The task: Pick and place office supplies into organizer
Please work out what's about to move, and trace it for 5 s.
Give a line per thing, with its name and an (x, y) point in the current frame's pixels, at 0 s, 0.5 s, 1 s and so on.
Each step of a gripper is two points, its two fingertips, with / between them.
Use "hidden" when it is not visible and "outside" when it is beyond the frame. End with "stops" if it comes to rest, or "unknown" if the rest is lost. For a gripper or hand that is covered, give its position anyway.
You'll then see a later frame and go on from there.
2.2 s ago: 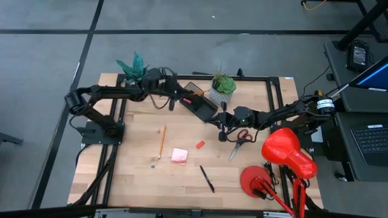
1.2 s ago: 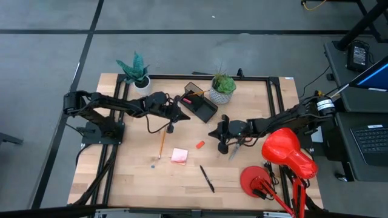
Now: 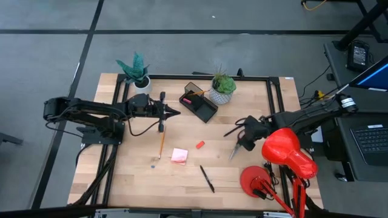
red-handled scissors: (240, 143) (240, 143) (240, 143) (240, 143) (240, 143) (239, 143) (238, 142) (237, 140) (236, 133) (231, 124) (225, 118)
robot's right gripper: (246, 136)/(247, 135) (252, 136)/(252, 136) (250, 139)/(252, 137) (249, 138)/(254, 135) (248, 139)/(252, 137) (248, 140)/(252, 138) (250, 138)/(251, 138) (250, 132)/(250, 132) (248, 127)/(249, 127) (243, 113)/(243, 112) (232, 108)/(232, 107)

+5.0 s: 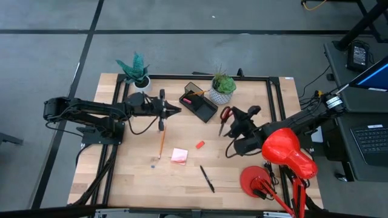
red-handled scissors: (225, 119) (221, 110) (220, 109) (220, 109) (219, 108) (218, 106) (215, 104) (205, 95) (193, 86) (190, 80) (192, 78)
robot's left gripper: (181, 109)/(181, 111) (190, 106)/(190, 112) (205, 100)/(206, 107) (215, 102)/(216, 109) (216, 101)/(217, 107) (216, 104)/(216, 106) (216, 104)/(216, 105) (208, 96)/(208, 97) (189, 83)/(190, 84) (185, 78)/(185, 79) (189, 76)/(190, 77)
robot's right gripper: (232, 108)/(233, 108) (229, 100)/(229, 100) (228, 99)/(228, 99) (227, 99)/(227, 99) (227, 100)/(227, 99) (225, 101)/(225, 100) (224, 101)/(225, 100) (221, 108)/(224, 103) (220, 118)/(221, 116) (217, 121)/(217, 121) (217, 118)/(217, 118)

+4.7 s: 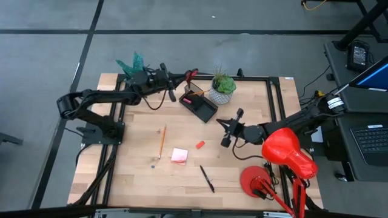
robot's left gripper: (187, 76)/(187, 77) (190, 77)/(191, 78) (193, 79)/(193, 80) (192, 80)/(193, 81) (191, 78)/(192, 80) (193, 79)/(194, 82) (188, 91)/(188, 93) (174, 108)/(174, 108) (168, 121)/(168, 121) (165, 131)/(165, 131) (162, 134)/(162, 134)

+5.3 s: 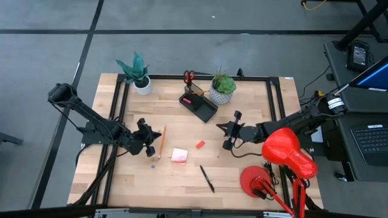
robot's left gripper: (161, 135)/(162, 135) (160, 133)/(162, 137) (158, 131)/(161, 137) (158, 126)/(162, 131) (159, 128)/(163, 133) (157, 131)/(163, 134) (156, 130)/(162, 132) (155, 130)/(161, 133) (157, 132)/(161, 134) stops

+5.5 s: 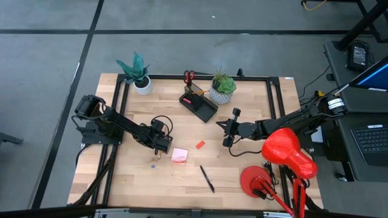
small metal clip: hidden hidden hidden (181, 122) (185, 112) (186, 104) (188, 101) hidden hidden hidden hidden
robot's left gripper: (158, 131)/(160, 132) (160, 129)/(162, 130) (169, 122)/(171, 124) (181, 121)/(182, 123) (185, 111)/(186, 113) (184, 104)/(185, 106) (187, 102)/(188, 104) (187, 99)/(188, 101) stops

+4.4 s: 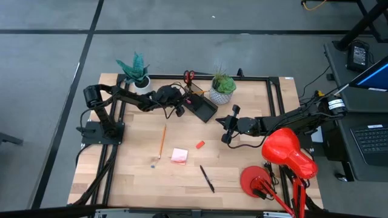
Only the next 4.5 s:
robot's left gripper: (186, 99)/(187, 101) (187, 97)/(188, 100) (186, 101)/(187, 104) (179, 115)/(178, 119) (172, 123)/(172, 126) (173, 125)/(173, 125) (173, 124)/(173, 125) (173, 123)/(173, 123) (170, 120)/(170, 120) (169, 121)/(169, 121)
robot's right gripper: (216, 120)/(216, 119) (216, 120)/(216, 119) (216, 120)/(216, 119) (216, 120)/(216, 119) (216, 120)/(217, 120) (216, 120)/(217, 120) (215, 122)/(215, 121) (226, 123)/(226, 122) (231, 130)/(232, 128) (235, 133)/(236, 127)

